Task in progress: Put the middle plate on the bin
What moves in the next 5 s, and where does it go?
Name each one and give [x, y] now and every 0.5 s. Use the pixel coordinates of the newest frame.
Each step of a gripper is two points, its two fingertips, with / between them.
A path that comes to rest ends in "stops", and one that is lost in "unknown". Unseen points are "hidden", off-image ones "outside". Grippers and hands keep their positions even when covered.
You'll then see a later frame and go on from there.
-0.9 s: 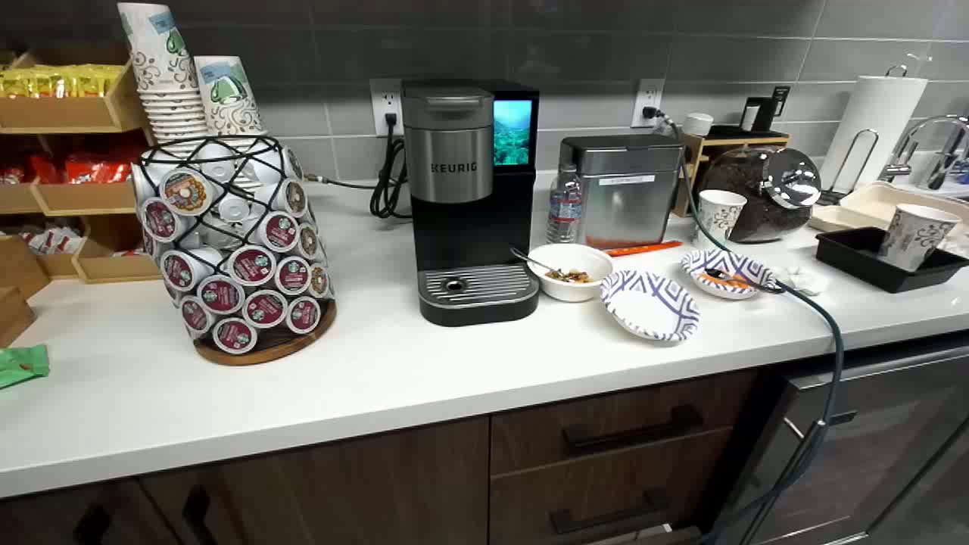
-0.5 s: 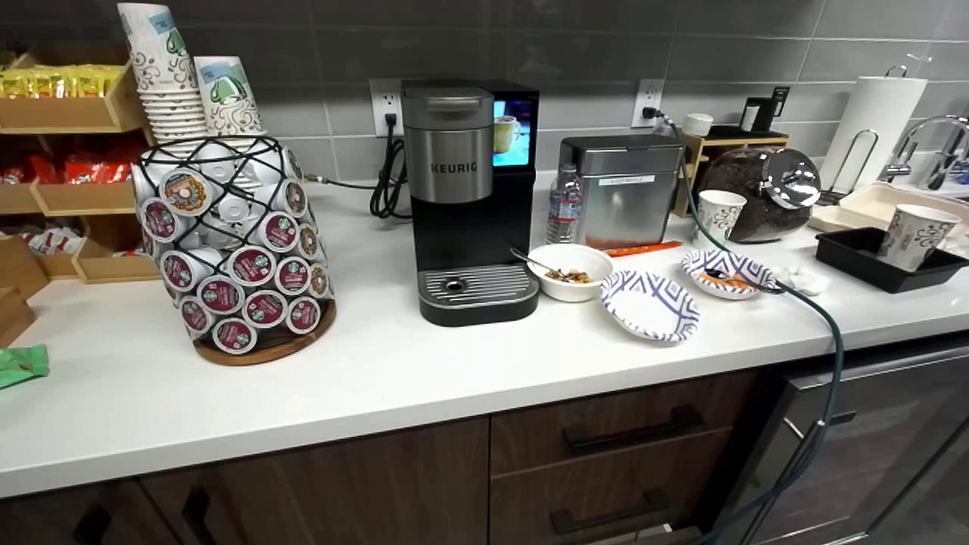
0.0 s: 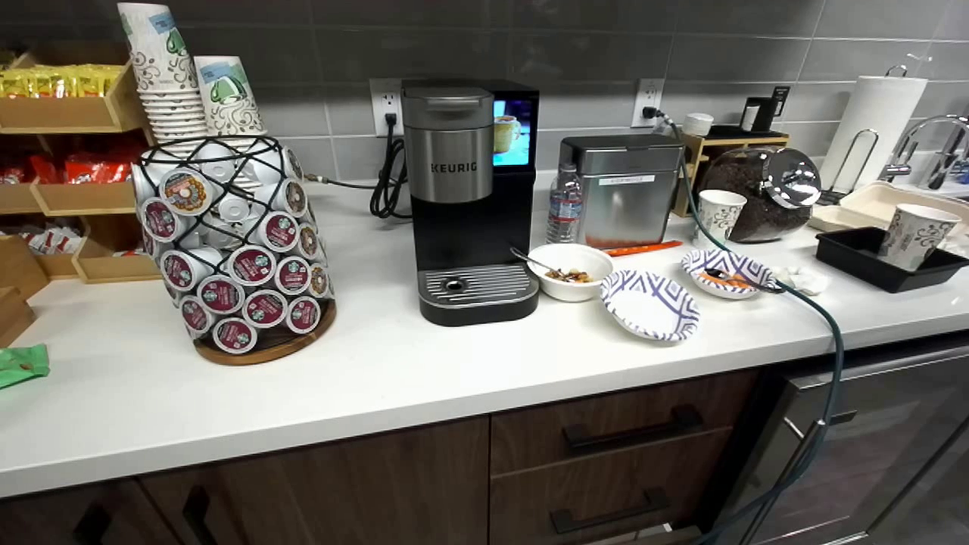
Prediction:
blue patterned paper bowl: [650, 307] [650, 307] [650, 307] [650, 307] [650, 307] [650, 307] [648, 307] [662, 271] [675, 208] [658, 135] [651, 102]
gripper: outside outside/[967, 222] [828, 251]/[816, 259] [786, 259]/[766, 257] [721, 284]/[691, 266] [699, 309]/[667, 293] [673, 313]/[658, 306] [678, 300]/[678, 300] [706, 203]/[706, 203] [688, 157]/[688, 157] [679, 115]/[678, 114]

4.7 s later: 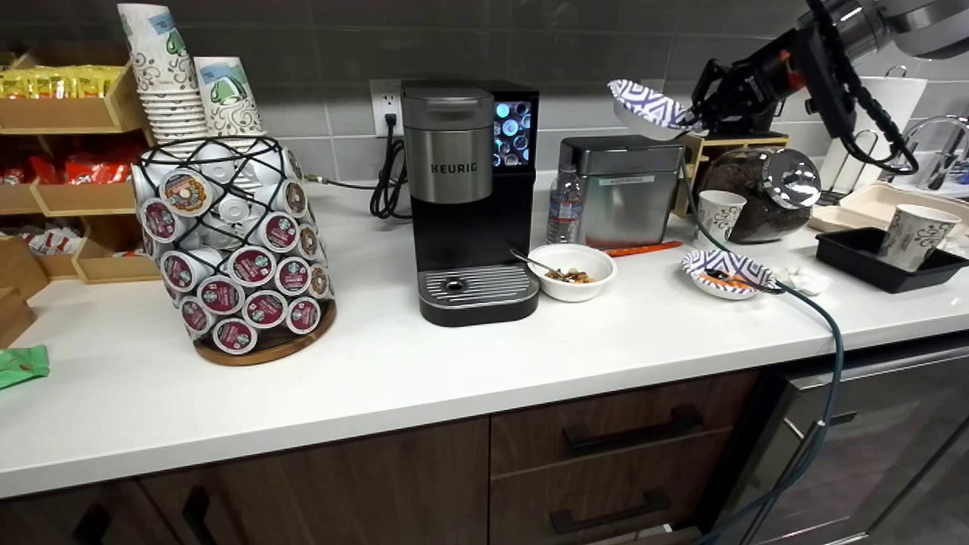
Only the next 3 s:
blue patterned paper bowl: [653, 111] [651, 98] [648, 89] [634, 98] [621, 109] [614, 120] [610, 129]
gripper: [676, 136]/[675, 136] [687, 122]/[687, 121] [670, 105]/[670, 105] [655, 108]/[654, 108] [646, 127]/[646, 126] [645, 132]/[639, 125] [678, 117]/[650, 91]

